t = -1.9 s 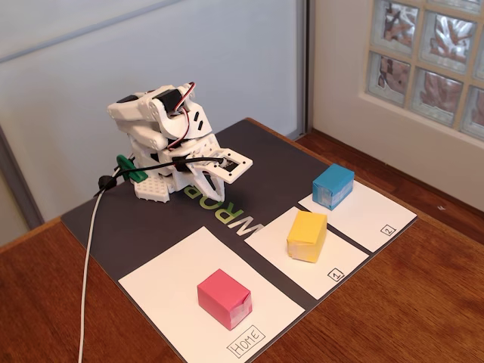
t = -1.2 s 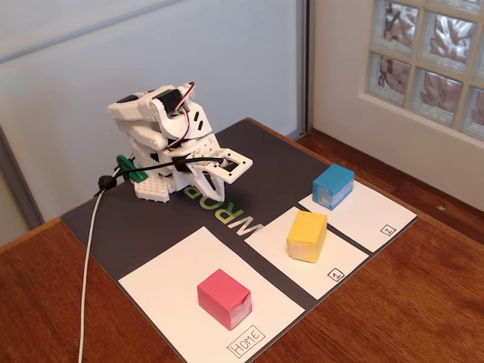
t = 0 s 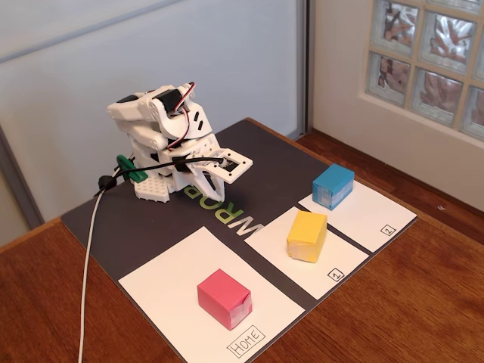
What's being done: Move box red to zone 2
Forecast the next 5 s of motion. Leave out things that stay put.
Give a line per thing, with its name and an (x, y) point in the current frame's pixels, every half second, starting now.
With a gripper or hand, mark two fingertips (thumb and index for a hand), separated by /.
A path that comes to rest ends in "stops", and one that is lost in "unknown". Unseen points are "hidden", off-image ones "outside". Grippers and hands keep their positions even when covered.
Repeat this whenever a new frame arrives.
white robot gripper: (219, 200)/(223, 199) (219, 200)/(223, 199) (221, 199)/(225, 197) (220, 200)/(224, 199) (214, 187)/(218, 185) (218, 177)/(222, 175) (208, 212)/(213, 210) (207, 256)/(217, 247) (203, 286)/(224, 268) (190, 295)/(231, 266) (191, 307)/(235, 275)

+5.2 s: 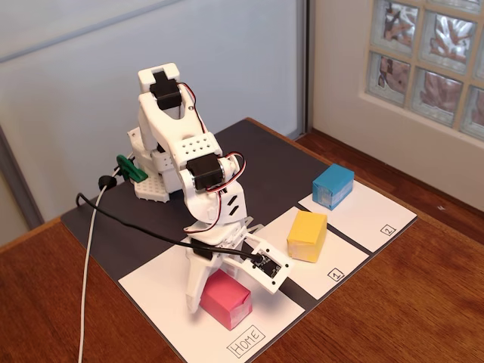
red box: (225, 299) (225, 299) (228, 297) (221, 250) (215, 203) (291, 169) (340, 158) (368, 165) (375, 184) (373, 192) (371, 198)
white robot gripper: (192, 312)/(237, 280) (200, 319)/(243, 286) (213, 315)/(244, 288) (206, 268)/(236, 242) (200, 221)/(228, 195) (287, 185)/(302, 165) (341, 174)/(349, 156) (371, 182)/(376, 164) (377, 201)/(381, 181) (373, 209)/(378, 188) (370, 213)/(376, 193)
human hand: outside outside outside outside outside outside outside (32, 347)/(27, 361) (57, 355)/(52, 361) (72, 357)/(60, 361) (79, 360)/(57, 361)

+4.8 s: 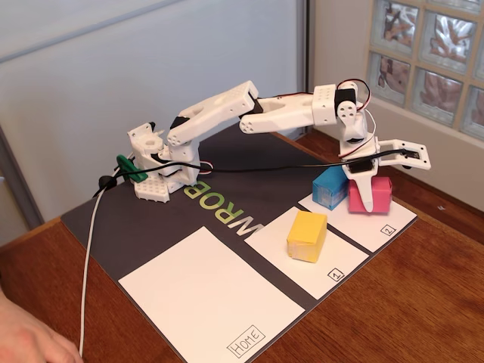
red box: (371, 195) (372, 201) (368, 202) (363, 201) stops
white robot gripper: (370, 211)/(376, 191) (370, 217)/(377, 197) (364, 218)/(374, 197) (357, 217)/(369, 197) (353, 216)/(367, 197) (354, 216)/(368, 197) (351, 222)/(366, 197) (348, 227)/(365, 198) (349, 211)/(366, 184) (353, 190)/(371, 162) (355, 152)/(374, 122)
human hand: (79, 359)/(60, 361) (79, 361)/(53, 361) (81, 361)/(57, 361) (85, 361)/(57, 361) (85, 361)/(57, 361) (84, 361)/(55, 361) (81, 361)/(52, 361) (77, 361)/(49, 361) (81, 356)/(61, 361) (59, 324)/(39, 345) outside

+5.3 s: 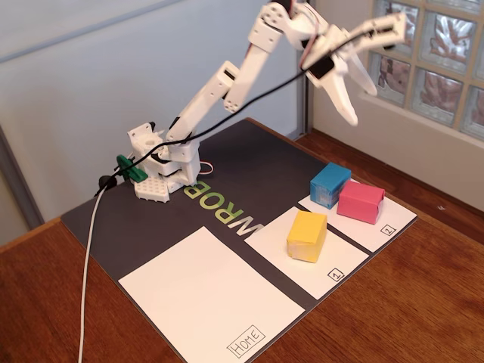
white robot gripper: (355, 124)/(375, 94) (335, 90)/(342, 83) (283, 98)/(287, 95) (244, 137)/(248, 135) (228, 165)/(231, 164) (212, 185)/(216, 183) (204, 202)/(208, 200) (209, 210)/(213, 208) stops

